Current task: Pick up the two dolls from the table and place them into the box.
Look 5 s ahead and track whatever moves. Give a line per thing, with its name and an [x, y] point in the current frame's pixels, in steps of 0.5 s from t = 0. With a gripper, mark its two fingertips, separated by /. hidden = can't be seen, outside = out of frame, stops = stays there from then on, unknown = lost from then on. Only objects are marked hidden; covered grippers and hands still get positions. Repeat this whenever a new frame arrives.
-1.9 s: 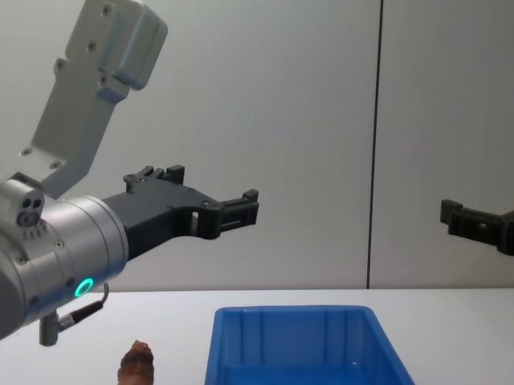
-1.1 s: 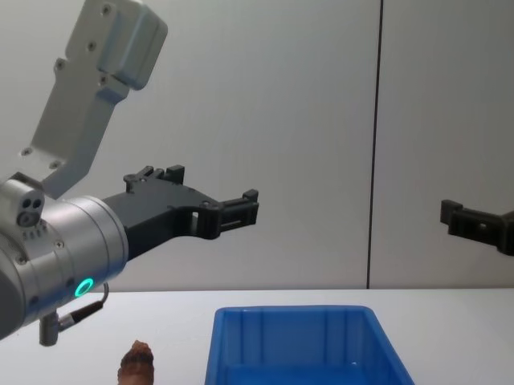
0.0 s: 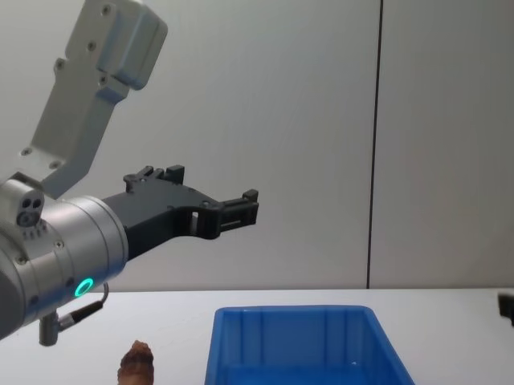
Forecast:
pink toy pig: hidden hidden hidden hidden hidden hidden [512, 330] [497, 258] [419, 233] [378, 328] [352, 383]
robot's right gripper: [502, 305]/outside outside outside outside outside outside outside [492, 281]/outside [411, 253]/[432, 245] [344, 282]/[365, 274] [320, 315]/[365, 295]

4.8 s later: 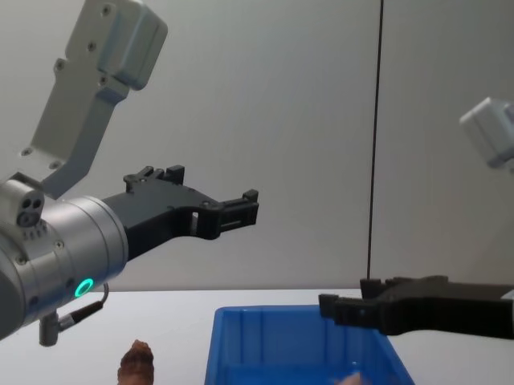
round blue toy: hidden hidden hidden hidden hidden hidden hidden [452, 357] [423, 312] [382, 303] [340, 294]
robot's right gripper: [325, 306]/[361, 291] [330, 309]/[381, 289] [390, 313]/[442, 294] [433, 343]/[486, 324] [438, 382]/[490, 362] outside outside [450, 365]/[462, 361] [418, 266]/[425, 264] [362, 237]/[367, 236] [336, 278]/[347, 275]

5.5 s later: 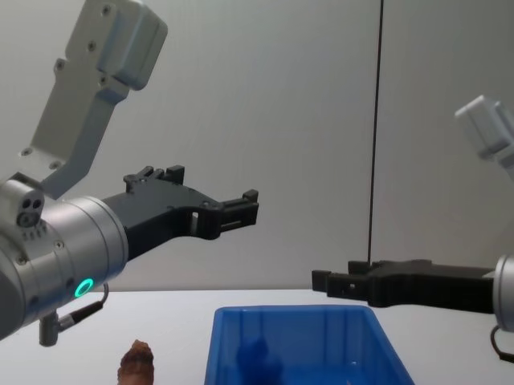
round blue toy: [259, 367] [282, 382] [315, 383] [320, 383] stops
brown toy lion: [135, 383] [135, 383] [135, 383] [135, 383] [135, 383] [135, 383] [135, 383] [135, 383] [135, 383] [133, 383] [128, 373]
robot's left gripper: [178, 170]/[246, 194] [178, 170]/[247, 194] [178, 170]/[246, 194] [159, 180]/[228, 207] [115, 219]/[187, 244] [89, 270]/[164, 287] [93, 326]/[165, 342] [92, 366]/outside outside outside outside
robot's right gripper: [317, 283]/[349, 273] [343, 267]/[390, 254] [403, 265]/[452, 255] [420, 265]/[470, 255] [426, 265]/[476, 256] stops

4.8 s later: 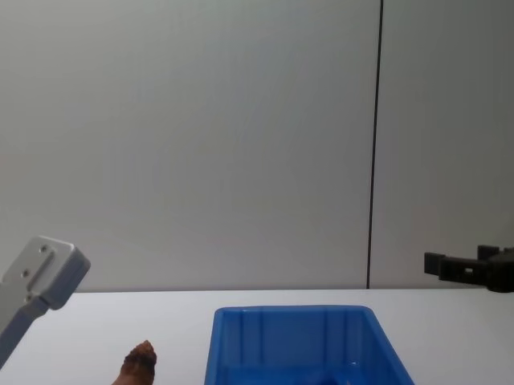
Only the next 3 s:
brown toy lion: [131, 383] [123, 359] [153, 296] [183, 233] [242, 231] [279, 283] [262, 380]
robot's left gripper: outside [100, 382]/outside [106, 305]/[124, 312] [158, 251]/[175, 260] [218, 249]/[235, 259] [256, 267]/[278, 281] [260, 266]/[307, 299]

